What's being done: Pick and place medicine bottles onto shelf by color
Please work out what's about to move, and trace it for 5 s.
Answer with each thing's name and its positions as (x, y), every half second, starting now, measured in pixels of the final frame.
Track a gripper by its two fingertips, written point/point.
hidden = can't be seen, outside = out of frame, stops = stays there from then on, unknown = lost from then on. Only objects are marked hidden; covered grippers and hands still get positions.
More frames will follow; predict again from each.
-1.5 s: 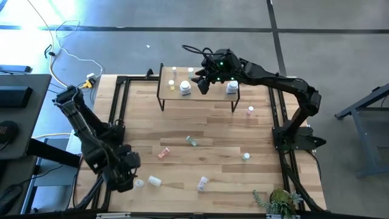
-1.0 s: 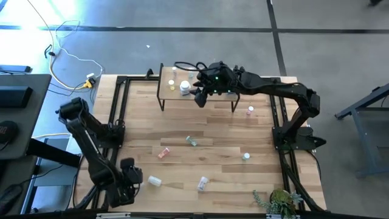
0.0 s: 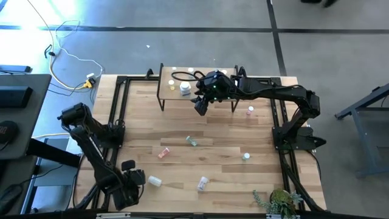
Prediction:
white medicine bottle: hidden hidden (148, 126) (143, 92) (151, 69) hidden hidden hidden hidden hidden hidden
robot's left gripper: (139, 180)/(140, 186) (146, 158)/(147, 164) (147, 122)/(149, 128) (141, 88)/(145, 93) (148, 67)/(152, 71) (161, 62)/(165, 66) (165, 68)/(168, 72) (163, 70)/(166, 74) stops
robot's right gripper: (191, 100)/(195, 94) (192, 98)/(195, 92) (198, 82)/(202, 77) (203, 72)/(208, 67) (207, 70)/(211, 65) (209, 67)/(214, 63) (209, 67)/(214, 63) (209, 67)/(214, 63) (209, 67)/(214, 63) (209, 67)/(214, 63) (212, 67)/(217, 63)

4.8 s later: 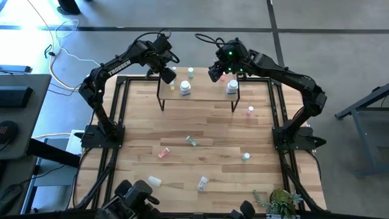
robot's left gripper: (163, 71)/(167, 76) (162, 70)/(168, 75) (159, 66)/(165, 71) (155, 80)/(161, 86) (160, 106)/(164, 112) (163, 120)/(165, 127) (163, 125)/(164, 133) (163, 124)/(165, 132) stops
robot's right gripper: (209, 68)/(215, 64) (215, 70)/(220, 66) (215, 79)/(219, 74) (216, 95)/(220, 89) (213, 110)/(218, 105) (233, 129)/(239, 124) (243, 148)/(250, 143) (245, 155)/(252, 151) (244, 157)/(251, 153) (245, 158)/(249, 156) (241, 162)/(245, 160)

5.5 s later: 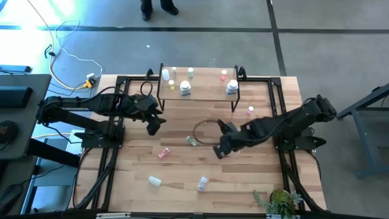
green bottle with white cap: hidden hidden (222, 57) (220, 61) (219, 77) (220, 87) (221, 90) stops
robot's left gripper: (163, 113)/(166, 121) (161, 105)/(165, 112) (158, 97)/(163, 103) (156, 93)/(162, 99) (158, 92)/(163, 98) (159, 91)/(164, 97) stops
robot's right gripper: (220, 149)/(223, 147) (210, 107)/(213, 105) (221, 66)/(224, 64) (222, 61)/(225, 59) (220, 78)/(221, 75) (221, 90)/(221, 86) (224, 92)/(224, 88) (224, 94)/(224, 90) (224, 92)/(224, 88) stops

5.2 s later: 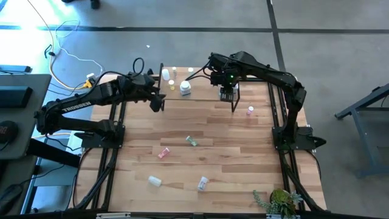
pink bottle with white cap: (163, 153) (163, 153) (163, 153) (163, 153) (163, 153) (163, 153) hidden hidden (174, 147) (183, 135) (191, 116)
robot's left gripper: (160, 89)/(165, 95) (159, 102)/(163, 109) (159, 113)/(162, 120) (156, 129)/(159, 136) (152, 137)/(156, 145) (159, 146)/(162, 154) (159, 150)/(162, 158) (160, 154)/(161, 156) (166, 150)/(166, 154) (184, 134)/(184, 138) (191, 117)/(192, 121)
robot's right gripper: (224, 93)/(224, 87) (225, 90)/(227, 84) (223, 90)/(225, 85) (216, 90)/(219, 84) (213, 104)/(216, 99) (212, 107)/(215, 101) (212, 107)/(214, 101) (211, 107)/(214, 101) (211, 110)/(213, 104) (205, 114)/(206, 108) (196, 111)/(195, 103)

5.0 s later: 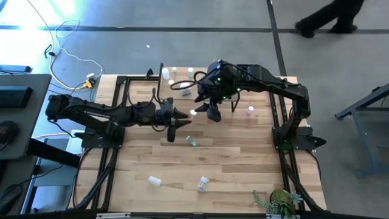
pink bottle with white cap: (191, 116) (190, 106) (190, 103) (190, 103) (190, 102) (190, 98) (194, 88) (203, 73) (202, 72) (200, 76) (200, 78)
robot's left gripper: (191, 117)/(192, 121) (192, 107)/(193, 111) (192, 105)/(193, 109) (192, 104)/(193, 108) (191, 102)/(192, 106) (191, 100)/(192, 105) (187, 94)/(191, 101) (183, 84)/(188, 91) (180, 78)/(185, 84) stops
robot's right gripper: (196, 111)/(195, 103) (191, 107)/(191, 99) (190, 104)/(190, 95) (189, 103)/(190, 94) (190, 101)/(190, 96) (190, 98)/(190, 94) (193, 87)/(193, 82) (202, 65)/(204, 61) (201, 71)/(202, 68) (198, 75)/(199, 71) (199, 77)/(201, 74)

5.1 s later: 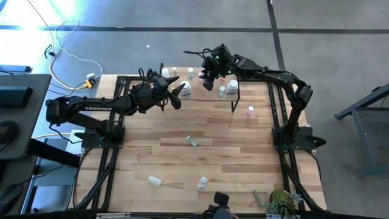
robot's right gripper: (200, 77)/(201, 74) (200, 77)/(203, 72) (206, 73)/(209, 68) (225, 63)/(229, 58) (240, 66)/(245, 62) (253, 70)/(258, 66) (262, 77)/(268, 77) (263, 87)/(270, 87) (256, 103)/(262, 104) (250, 105)/(256, 105) (249, 108)/(255, 107)

